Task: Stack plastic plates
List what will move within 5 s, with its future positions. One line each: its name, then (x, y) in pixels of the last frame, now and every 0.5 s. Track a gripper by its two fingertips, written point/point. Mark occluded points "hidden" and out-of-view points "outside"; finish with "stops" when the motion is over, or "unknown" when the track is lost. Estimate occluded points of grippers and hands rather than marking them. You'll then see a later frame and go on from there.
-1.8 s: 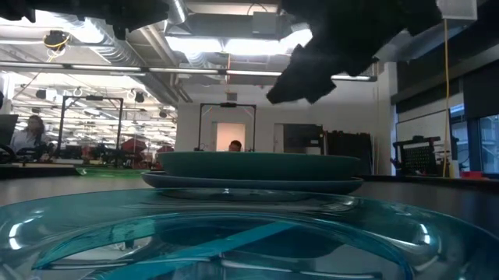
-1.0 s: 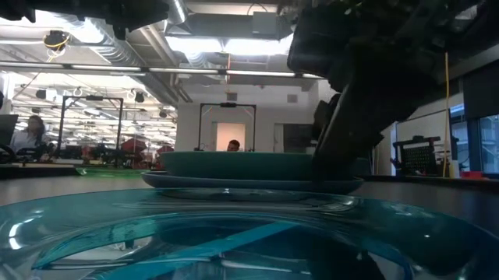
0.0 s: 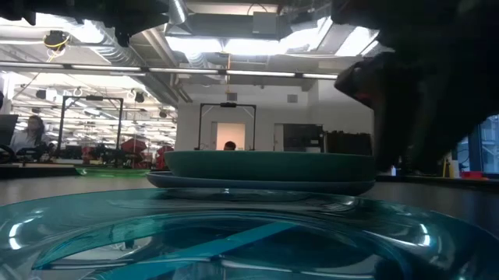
opaque green plate: (272, 166) (249, 166) (237, 166) stops
opaque blue plate: (261, 184) (249, 183) (241, 182) stops
transparent teal plate: (228, 244) (228, 244) (228, 244) (228, 244) (223, 245) (213, 246) (216, 240) (239, 184) (255, 113) (251, 128) (250, 145)
right gripper: (382, 174)/(337, 84) (330, 176)/(311, 142) (303, 148)/(296, 139) (303, 146)/(296, 138) (307, 193)/(302, 181) (303, 208)/(295, 197) (292, 203)/(283, 191) (278, 140)/(272, 131) (275, 83)/(270, 78) (270, 109)/(265, 105) (269, 126)/(264, 121)

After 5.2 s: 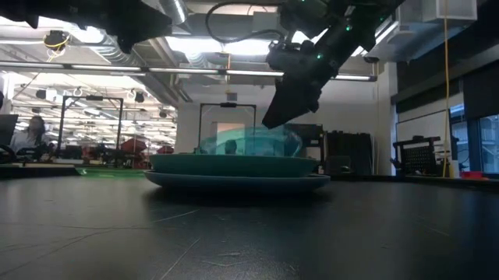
transparent green plate: (114, 172) (114, 172) (114, 172) (114, 172) (114, 172) (115, 171) (121, 168) (156, 151) (208, 110) (228, 78) (223, 92)
left gripper: (171, 21)/(171, 32) (158, 80)/(155, 86) (145, 140)/(138, 140) (138, 165)/(123, 162) (135, 175)/(126, 167) (134, 176)/(131, 169) (139, 168)/(137, 164) (165, 136)/(164, 133) (197, 95)/(197, 91) (206, 62)/(207, 58) (202, 74)/(203, 69)
right gripper: (269, 128)/(263, 123) (297, 142)/(291, 137) (324, 156)/(320, 150) (331, 162)/(327, 156) (325, 175)/(322, 170) stops

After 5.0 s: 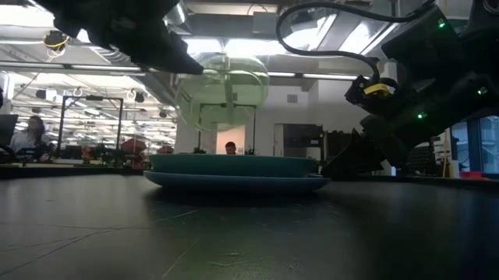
transparent green plate: (223, 92) (242, 125) hidden hidden hidden hidden hidden hidden hidden hidden hidden
left gripper: (202, 74)/(203, 69) (221, 107)/(223, 103) (213, 108)/(215, 104) (205, 110)/(207, 105) (199, 110)/(201, 106) outside outside outside outside outside outside
right gripper: (324, 177)/(321, 172) (324, 177)/(321, 172) (325, 161)/(322, 156) (326, 146)/(322, 141) (329, 131)/(326, 126) (343, 122)/(340, 116) (353, 126)/(347, 121) (354, 140)/(345, 135) (351, 139)/(343, 134) stops

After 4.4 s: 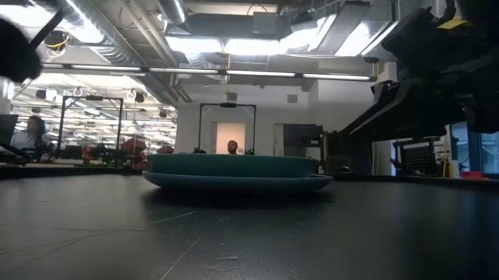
left gripper: outside outside (219, 87)/(221, 83) (217, 78)/(218, 74) (212, 62)/(213, 58) (192, 61)/(190, 55) (161, 67)/(160, 62) (144, 72)/(144, 68) (137, 76)/(137, 71) (131, 79)/(131, 75) (128, 81)/(128, 76)
right gripper: (349, 138)/(341, 133) (349, 138)/(341, 133) (349, 138)/(341, 134) (350, 140)/(342, 135) (352, 142)/(344, 137) (345, 132)/(339, 127) (368, 114)/(363, 109) (384, 101)/(380, 96) (390, 91)/(387, 86) (397, 81)/(393, 76) (399, 77)/(395, 72)

